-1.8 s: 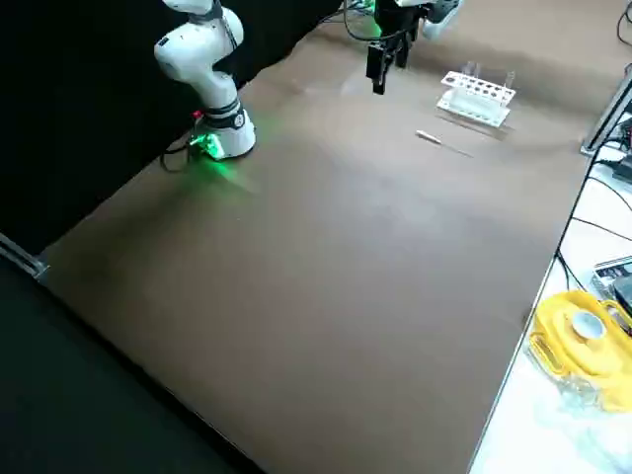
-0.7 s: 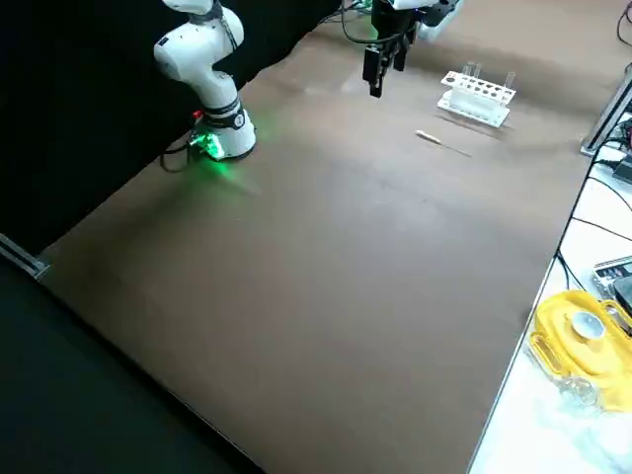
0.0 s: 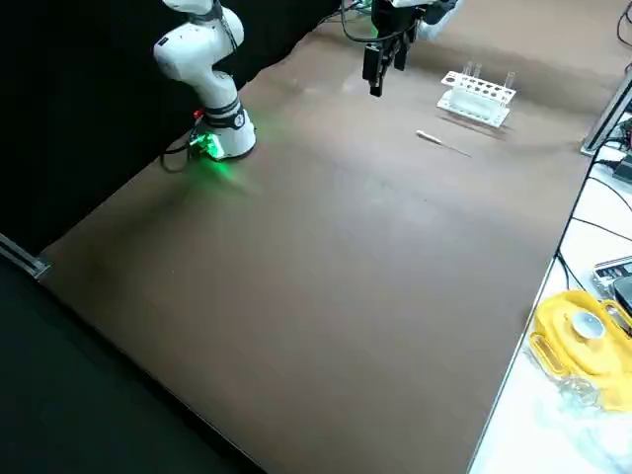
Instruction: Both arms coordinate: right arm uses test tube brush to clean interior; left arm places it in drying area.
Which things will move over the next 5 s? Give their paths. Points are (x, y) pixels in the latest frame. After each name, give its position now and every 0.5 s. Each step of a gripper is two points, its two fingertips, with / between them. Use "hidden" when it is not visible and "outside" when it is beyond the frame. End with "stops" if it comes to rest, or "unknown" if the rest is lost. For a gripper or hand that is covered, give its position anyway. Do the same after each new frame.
robot's right gripper: (377, 94)/(398, 70) (386, 93)/(407, 67) (397, 94)/(417, 66) (408, 105)/(426, 78) (424, 98)/(437, 73) (429, 100)/(441, 75) (430, 100)/(441, 75) (435, 108)/(446, 84) (438, 112)/(449, 89) stops

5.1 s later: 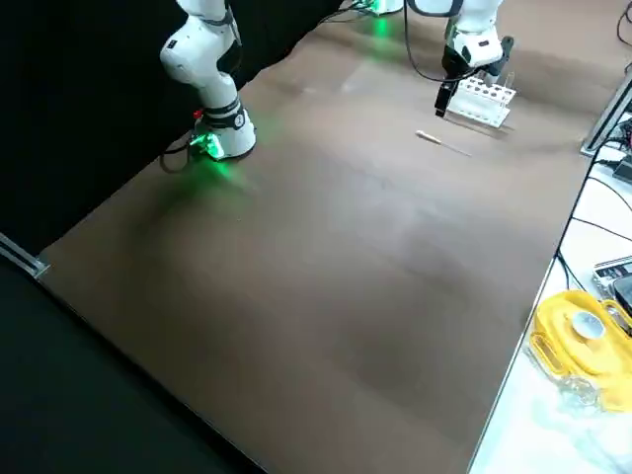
robot's right gripper: (441, 114)/(452, 91) (440, 115)/(452, 92) (440, 116)/(452, 93) (454, 116)/(467, 95) (468, 139)/(480, 118) (465, 156)/(474, 141) (462, 154)/(468, 142) (459, 154)/(463, 147) (460, 153)/(461, 151) (460, 151)/(461, 151) (458, 146)/(458, 145)

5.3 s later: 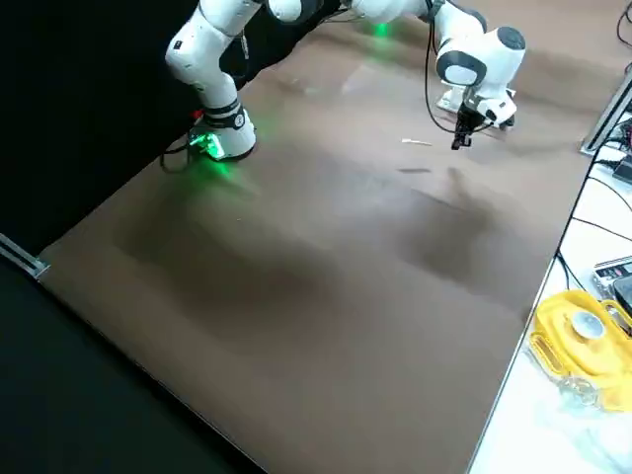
test tube brush: (431, 144) (445, 142) (455, 134) (465, 124) (476, 107) hidden hidden hidden hidden hidden hidden
robot's right gripper: (456, 148)/(456, 147) (469, 137)/(468, 136) (478, 121)/(478, 121) (484, 103)/(483, 103) (491, 79)/(490, 78) (501, 53)/(500, 53) (508, 28)/(507, 28) (520, 14)/(520, 14) (523, 10)/(522, 10) (520, 14)/(519, 14) (520, 15)/(519, 15)

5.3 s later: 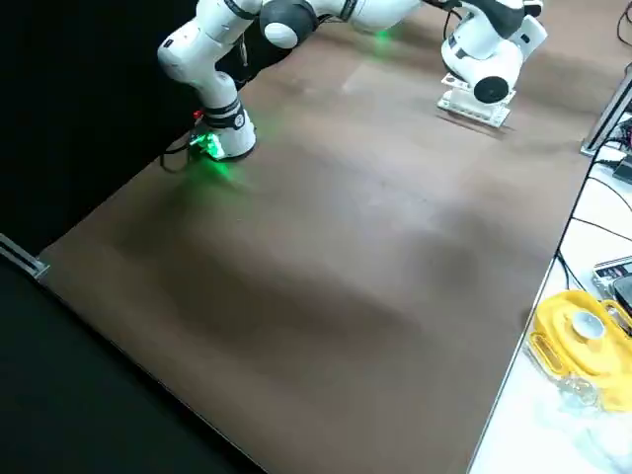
robot's right gripper: (519, 16)/(518, 16) (518, 18)/(517, 18) (519, 19)/(518, 19) (519, 17)/(518, 18) (521, 16)/(520, 16) (522, 16)/(521, 16) (523, 18)/(522, 18) (523, 18)/(522, 18) (523, 19)/(522, 19) (521, 26)/(520, 26) (516, 31)/(515, 31)

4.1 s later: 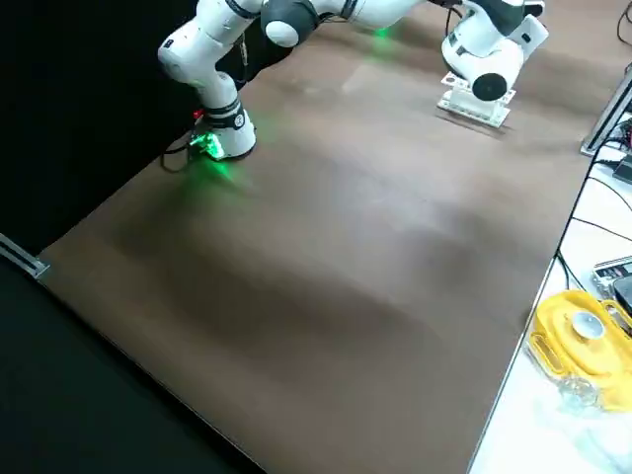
robot's right gripper: (523, 19)/(522, 19) (520, 26)/(519, 26) (516, 32)/(515, 32) (514, 37)/(513, 37) (516, 41)/(515, 41) (520, 33)/(519, 33) (521, 23)/(520, 23) (522, 13)/(522, 13) (521, 24)/(520, 24) (504, 64)/(504, 64) (489, 108)/(488, 107)

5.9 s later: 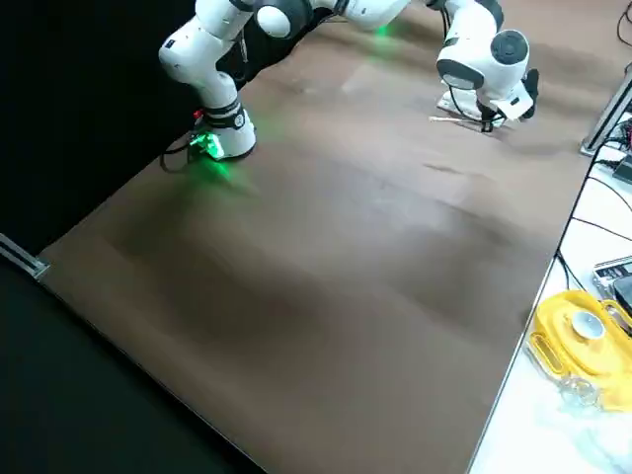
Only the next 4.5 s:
test tube brush: (459, 120) (456, 128) (453, 135) (450, 143) (445, 153) stops
robot's left gripper: outside outside outside outside outside outside outside outside (544, 2)/(562, 16) (537, 22)/(561, 34)
robot's right gripper: (485, 122)/(485, 122) (480, 137)/(480, 136) (478, 147)/(478, 146) (472, 151)/(473, 150) (470, 161)/(479, 144) (466, 159)/(481, 133) (459, 122)/(474, 93) (446, 117)/(463, 89) (429, 107)/(447, 80) (413, 104)/(430, 80)

